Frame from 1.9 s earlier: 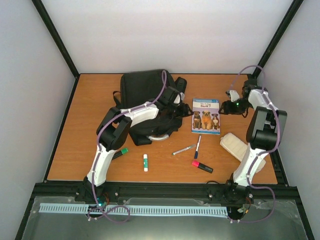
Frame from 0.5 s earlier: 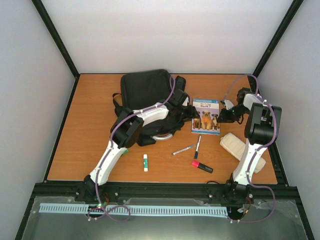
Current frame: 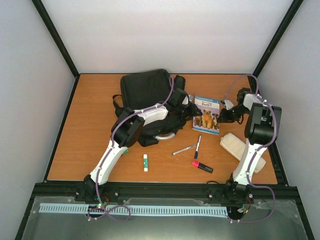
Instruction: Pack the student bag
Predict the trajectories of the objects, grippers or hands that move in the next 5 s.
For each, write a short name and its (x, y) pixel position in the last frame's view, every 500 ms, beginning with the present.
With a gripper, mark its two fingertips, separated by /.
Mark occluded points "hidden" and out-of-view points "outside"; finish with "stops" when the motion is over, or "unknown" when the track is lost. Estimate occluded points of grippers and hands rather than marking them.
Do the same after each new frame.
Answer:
dog picture book: (206, 115) (202, 111) (198, 108) (171, 110) (143, 126) (136, 138) (138, 143) (149, 140) (157, 133) (161, 126) (160, 122)
robot's left gripper: (197, 118)/(203, 115) (200, 119)/(201, 118) (197, 115)/(197, 114) (161, 113)/(162, 113) (134, 133)/(135, 133) (129, 143)/(129, 143) (132, 148)/(132, 148) (141, 144)/(141, 144) (150, 136)/(151, 136) (156, 128)/(156, 128) (154, 128)/(154, 128)
robot's right gripper: (216, 122)/(219, 122) (216, 122)/(218, 122) (214, 122)/(218, 122) (205, 114)/(211, 112) (170, 128)/(173, 118) (164, 131)/(166, 122) (163, 115)/(163, 115) (159, 88)/(159, 88) (158, 93)/(159, 92) (157, 95)/(157, 94) (157, 97)/(158, 97)

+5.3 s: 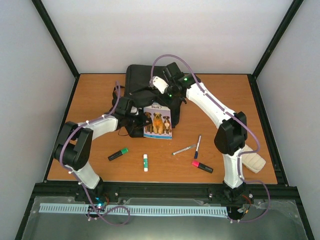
dog picture book: (158, 119) (157, 120) (159, 121) (159, 121) (161, 119) (161, 119) (161, 119) (161, 116) (161, 109) (161, 105) (162, 98)
robot's left gripper: (149, 123)/(151, 122) (138, 121)/(146, 118) (136, 131)/(143, 130) (153, 143)/(155, 144) (156, 134)/(158, 135) (157, 130)/(159, 130) (167, 143)/(169, 144) (168, 135)/(169, 136) (161, 127)/(163, 128) (162, 121)/(164, 122) (164, 116)/(166, 117)

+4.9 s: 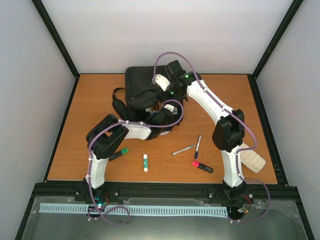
cream pencil case: (243, 152) (243, 152) (243, 152) (243, 152) (243, 152) (243, 152) (243, 152) (240, 149) (233, 143) (230, 140) (231, 139)
robot's left gripper: (164, 116)/(166, 117) (160, 117)/(164, 119) (148, 127)/(155, 129) (140, 134)/(152, 135) (144, 131)/(159, 133) (150, 131)/(164, 134) (151, 131)/(165, 134) (150, 133)/(164, 136) stops
robot's right gripper: (160, 98)/(160, 98) (160, 99)/(160, 99) (161, 106)/(161, 105) (163, 123)/(167, 117) (194, 122)/(200, 114) (230, 138)/(238, 131) (234, 158)/(245, 146) (237, 152)/(244, 144) (212, 124)/(219, 118) (213, 128)/(221, 121) (227, 148)/(237, 137)

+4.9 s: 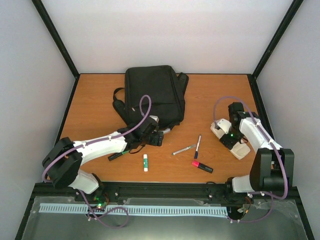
cream pencil case: (230, 139) (233, 138) (233, 131) (219, 116) (210, 114) (208, 116) (207, 116) (201, 116) (190, 124) (177, 130) (164, 128)
robot's left gripper: (149, 134)/(163, 137) (149, 134)/(163, 137) (149, 134)/(163, 137) (147, 125)/(162, 130) (153, 114)/(163, 124) (145, 118)/(153, 128) (149, 116)/(153, 122) (153, 113)/(153, 114) (153, 103)/(153, 103) (153, 97)/(153, 98) (153, 95)/(153, 95)
robot's right gripper: (226, 146)/(236, 136) (231, 149)/(241, 138) (233, 139)/(239, 134) (217, 125)/(222, 122) (206, 121)/(211, 120) (205, 124)/(209, 123) (204, 124)/(208, 123) (197, 124)/(200, 124) (190, 130)/(192, 131) (174, 140)/(176, 141) (163, 133)/(164, 135)

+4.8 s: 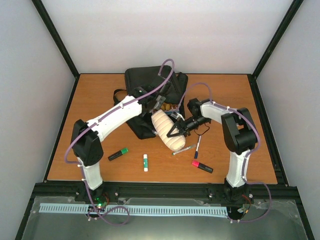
dog picture book: (163, 98) (161, 97) (152, 97) (150, 99) (151, 100) (151, 101) (151, 100) (151, 99) (149, 96) (149, 96) hidden
black backpack: (153, 100) (151, 100) (141, 100) (140, 103) (141, 104) stops
cream pencil case: (168, 130) (158, 125) (152, 121) (152, 126) (151, 127) (150, 127) (149, 125) (147, 116) hidden hidden hidden
robot's left gripper: (153, 95)/(153, 95) (152, 92)/(152, 92) (147, 95)/(148, 95) (144, 97)/(145, 97) (144, 99)/(144, 99) (144, 99)/(145, 99) (145, 100)/(146, 100) (145, 101)/(146, 101) (146, 100)/(147, 100) (144, 96)/(154, 100) (134, 98)/(154, 101)
robot's right gripper: (167, 136)/(168, 137) (157, 129)/(158, 130) (150, 122)/(155, 124) (157, 125)/(164, 124) (169, 143)/(173, 135) (165, 153)/(165, 146) (158, 135)/(158, 132) (152, 124)/(152, 119) (148, 118)/(148, 113) (151, 123)/(152, 114) (169, 135)/(172, 124)

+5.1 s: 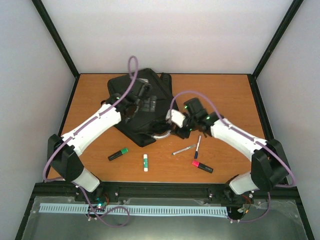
black backpack: (142, 106) (142, 106) (149, 104) (158, 103) (168, 104) (177, 105) (182, 105) (184, 104) stops
robot's left gripper: (132, 99)/(152, 101) (112, 113)/(127, 104) (121, 115)/(133, 106) (139, 108)/(151, 102) (159, 111)/(171, 108) (150, 112)/(165, 112) (146, 119)/(155, 118) (151, 118)/(158, 118) (153, 117)/(160, 118) (158, 119)/(164, 122) (163, 118)/(167, 120)
robot's right gripper: (171, 133)/(174, 122) (184, 99)/(193, 95) (175, 105)/(182, 104) (185, 113)/(191, 112) (208, 115)/(215, 116) (213, 106)/(222, 104) (182, 138)/(185, 125) (175, 136)/(176, 125) (179, 121)/(179, 121) (183, 117)/(183, 116) (183, 116)/(183, 115)

